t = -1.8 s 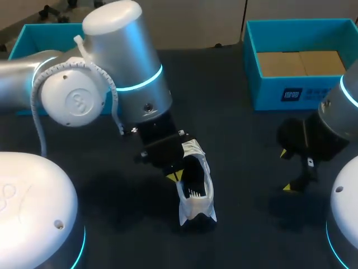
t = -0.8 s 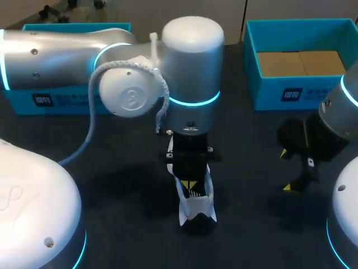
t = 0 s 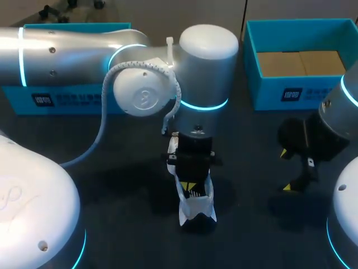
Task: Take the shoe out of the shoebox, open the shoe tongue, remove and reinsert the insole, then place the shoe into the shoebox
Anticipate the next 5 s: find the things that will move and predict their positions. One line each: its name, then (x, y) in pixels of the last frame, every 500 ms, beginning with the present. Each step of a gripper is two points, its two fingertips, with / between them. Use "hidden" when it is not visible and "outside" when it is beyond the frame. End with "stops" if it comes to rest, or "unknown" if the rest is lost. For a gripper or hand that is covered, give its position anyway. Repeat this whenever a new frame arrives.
robot's left gripper: (188, 187)/(187, 187) (188, 187)/(187, 187) (188, 193)/(187, 193) (187, 200)/(187, 200) (194, 200)/(194, 200) (190, 206)/(190, 206) (195, 210)/(194, 210) (197, 202)/(196, 202) (193, 209)/(192, 209) (199, 200)/(199, 200) (196, 187)/(196, 187)

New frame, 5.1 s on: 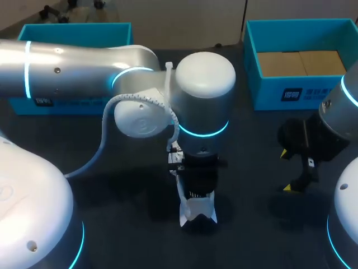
robot's left gripper: (196, 186)/(195, 186) (205, 179)/(191, 182) (210, 176)/(180, 184) (210, 170)/(180, 176) (209, 160)/(179, 167) (208, 159)/(178, 166) (206, 140)/(175, 148) (195, 148)/(182, 151) (196, 167)/(184, 170) (199, 165)/(188, 167) (201, 173)/(189, 175)

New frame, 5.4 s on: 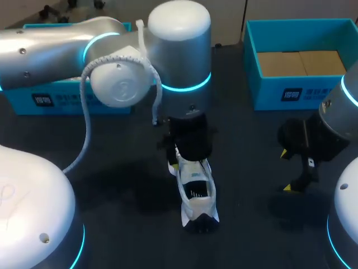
white sneaker: (194, 183) (194, 183) (194, 183) (194, 183) (194, 183) (194, 183) (194, 183) (194, 183) (194, 183) (194, 177) (194, 170)
robot's left gripper: (200, 161)/(180, 167) (199, 152)/(171, 169) (200, 157)/(175, 178) (194, 167)/(183, 194) (191, 179)/(196, 208) (194, 184)/(199, 214) (200, 193)/(206, 222) (198, 202)/(205, 230) (198, 206)/(204, 231) (200, 212)/(204, 228) (202, 216)/(203, 221)

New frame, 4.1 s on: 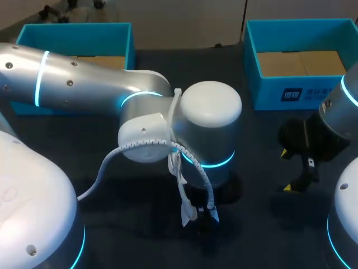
white sneaker: (194, 183) (194, 176) (194, 168) (191, 155) (175, 118) (150, 77) (143, 58) (138, 46) (109, 21) (83, 10) (73, 6)
robot's left gripper: (198, 207)/(204, 231) (200, 212)/(203, 227) (202, 215)/(203, 220) (201, 198)/(202, 203) (182, 160)/(183, 164) (153, 113)/(154, 117) (134, 79)/(133, 83) (134, 74)/(134, 77) (106, 48)/(106, 50) (79, 26)/(79, 29) (66, 21)/(66, 23)

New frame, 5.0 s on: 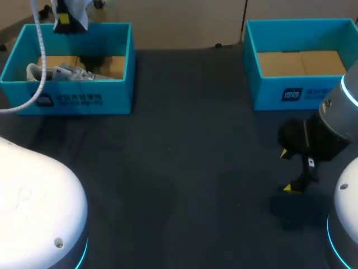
white sneaker: (73, 6) (70, 5) (67, 4) (64, 3) (68, 4) (71, 6) (69, 15) (65, 26) (63, 35) (63, 29) (64, 28)
robot's left gripper: (66, 21)/(66, 23) (65, 16)/(64, 18) (56, 15)/(55, 17) (44, 13)/(41, 15) (35, 10)/(30, 11) (32, 12)/(26, 13) (23, 12)/(17, 12) (17, 21)/(12, 20) (16, 29)/(11, 27) (18, 23)/(12, 21) (19, 20)/(14, 19)

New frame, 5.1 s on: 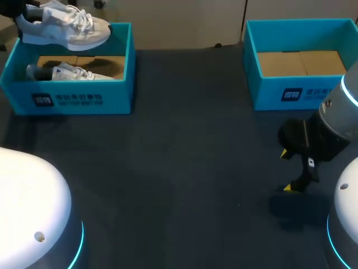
white sneaker: (64, 27) (68, 32) (71, 37) (74, 42) (76, 47) (78, 52) (80, 55) (81, 56) stops
robot's left gripper: (19, 20)/(14, 19) (23, 24)/(18, 22) (28, 29)/(24, 27) (33, 35)/(28, 33) (33, 41)/(28, 40) (36, 47)/(31, 45) (39, 49)/(35, 47) (42, 51)/(37, 50) (43, 53)/(39, 52) (45, 53)/(38, 52) (50, 54)/(38, 52)

